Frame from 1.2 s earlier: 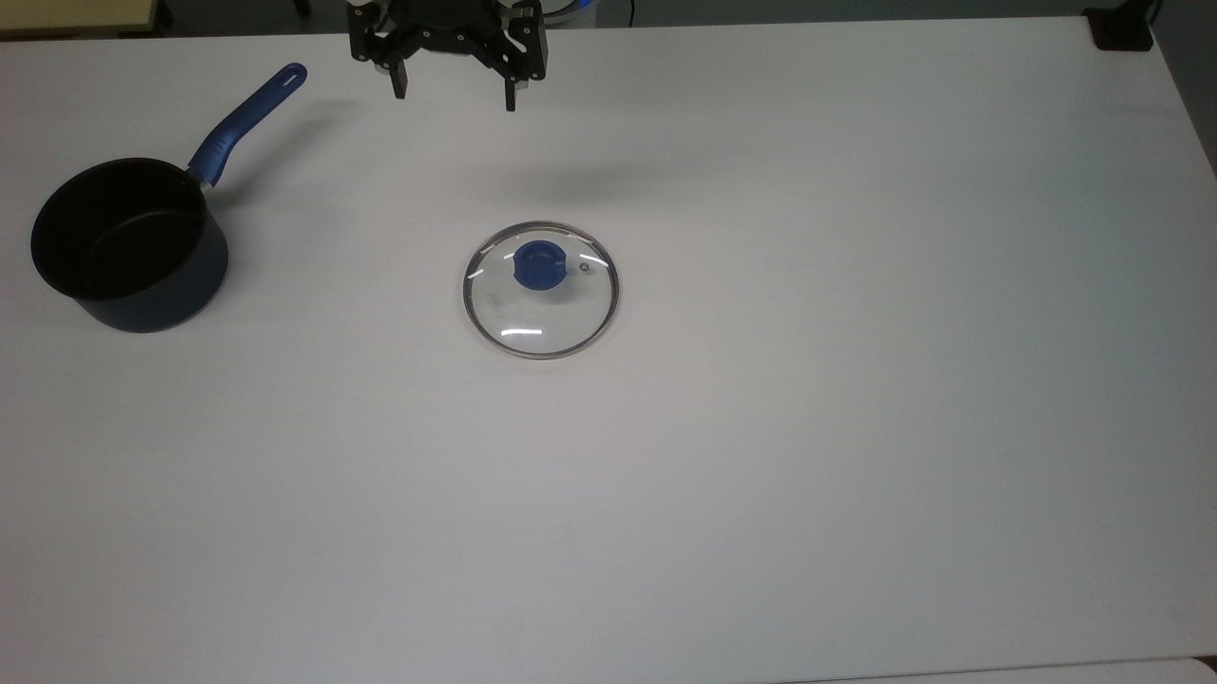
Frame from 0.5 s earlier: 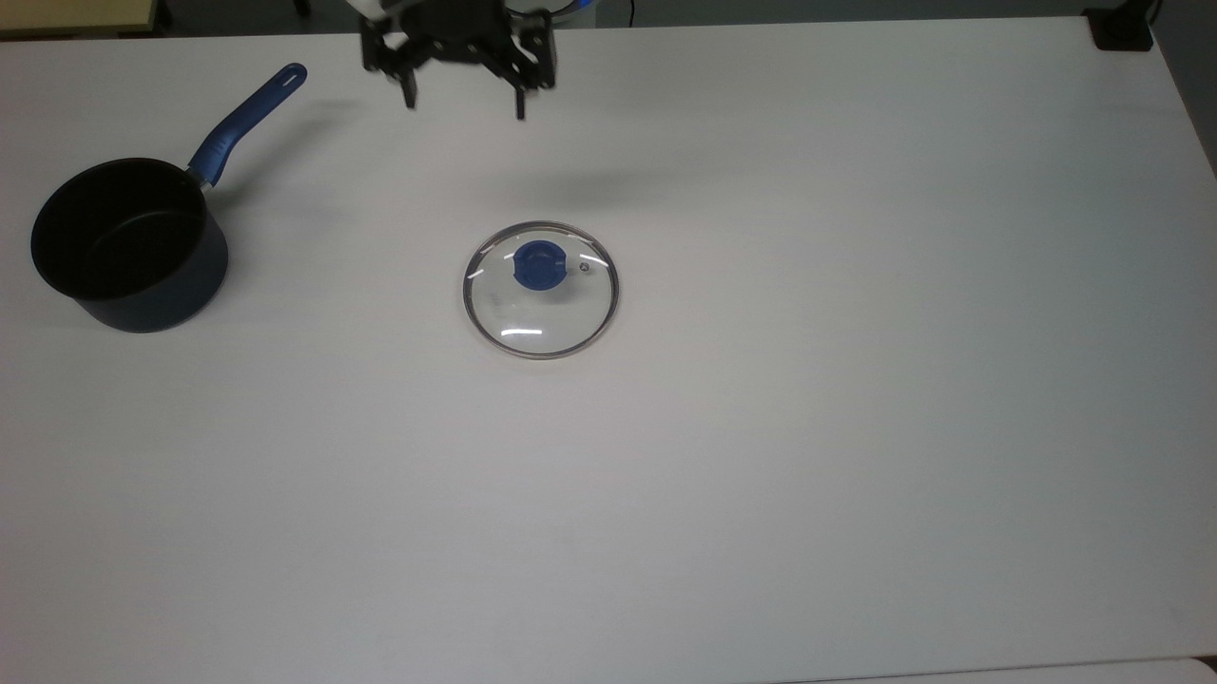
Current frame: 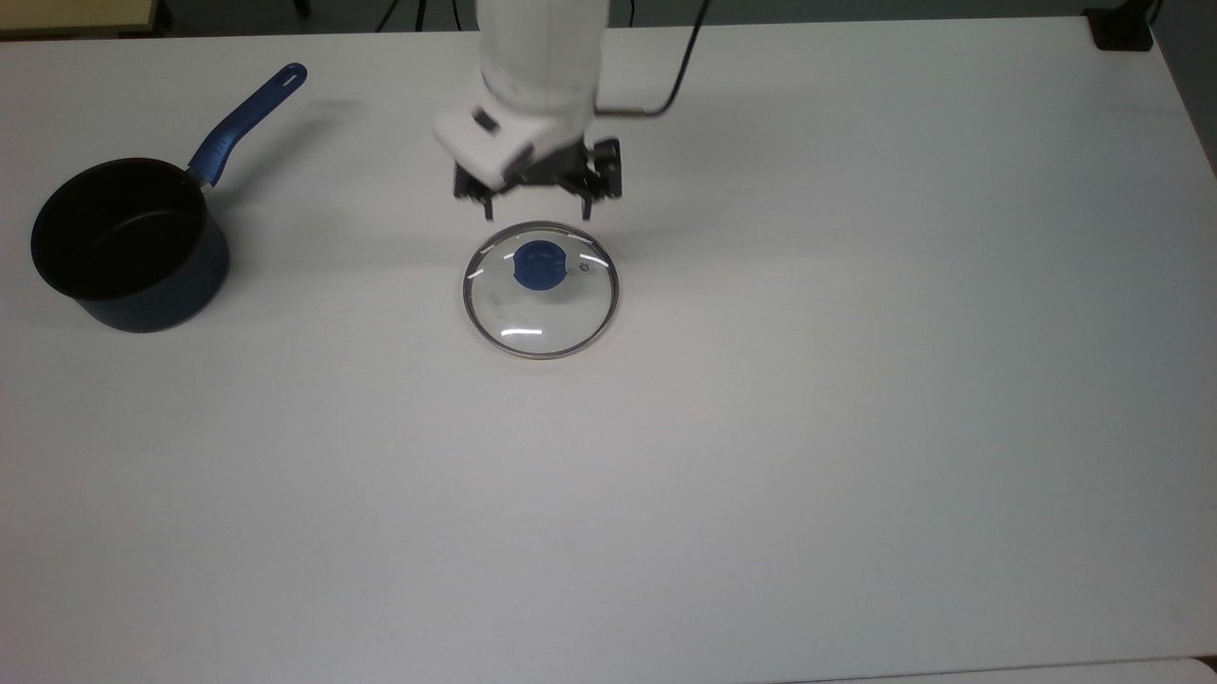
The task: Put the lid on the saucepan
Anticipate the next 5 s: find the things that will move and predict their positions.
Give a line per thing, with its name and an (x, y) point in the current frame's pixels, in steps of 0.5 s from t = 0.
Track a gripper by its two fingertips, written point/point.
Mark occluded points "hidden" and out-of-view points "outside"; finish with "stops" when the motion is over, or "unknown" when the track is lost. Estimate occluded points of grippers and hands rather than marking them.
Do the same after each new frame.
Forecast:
glass lid with blue knob: (540, 289) (540, 289) (540, 289) (533, 286) (353, 254) (201, 237) (122, 231) stops
gripper: (495, 206)/(584, 206) (508, 248)/(588, 240) (510, 266)/(575, 260) (514, 267)/(566, 263) (327, 229)/(388, 231) (109, 188)/(172, 189) (94, 206)/(155, 206) (87, 201)/(148, 202) (70, 189)/(144, 192) (83, 196)/(177, 208) (324, 190)/(425, 211)

